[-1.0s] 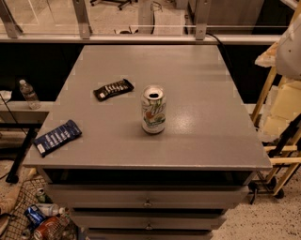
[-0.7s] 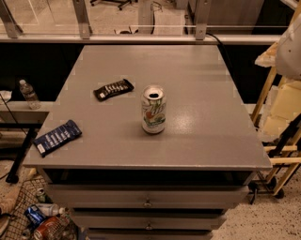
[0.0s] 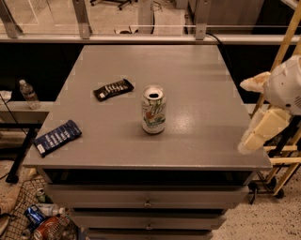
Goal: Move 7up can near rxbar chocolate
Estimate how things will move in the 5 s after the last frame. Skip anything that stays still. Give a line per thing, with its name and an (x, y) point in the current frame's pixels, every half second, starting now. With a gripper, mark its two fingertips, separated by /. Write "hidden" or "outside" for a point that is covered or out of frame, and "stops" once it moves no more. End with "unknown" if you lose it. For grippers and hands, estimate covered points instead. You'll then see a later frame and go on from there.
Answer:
7up can: (154, 110) (154, 110) (154, 110) (154, 110) (154, 110) (154, 110) (154, 110) (157, 103) (169, 97) (187, 87) (182, 84)
robot gripper: (241, 84)/(241, 150) (216, 88)/(215, 148) (208, 90)/(207, 148) (193, 85)/(188, 141) (177, 83)/(170, 137) (162, 86)/(157, 135) (151, 88)/(148, 129) (155, 94)/(150, 117) (167, 89)/(162, 112) (184, 78)/(179, 101) (179, 75)/(174, 97)

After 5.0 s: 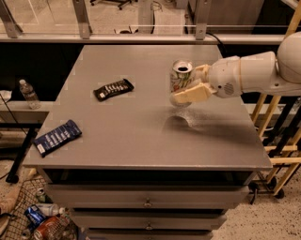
7up can: (182, 84) (168, 74) (151, 69) (144, 72) (136, 75) (133, 79) (132, 81) (131, 81) stops
robot gripper: (179, 75)/(174, 97) (164, 67)/(160, 87) (147, 62)/(144, 81) (140, 65)/(137, 84) (133, 68)/(129, 86) (129, 71)/(127, 90) (128, 74)/(126, 92) (127, 74)/(125, 92) (126, 74)/(123, 92) (132, 69)/(128, 97) (138, 65)/(133, 103)

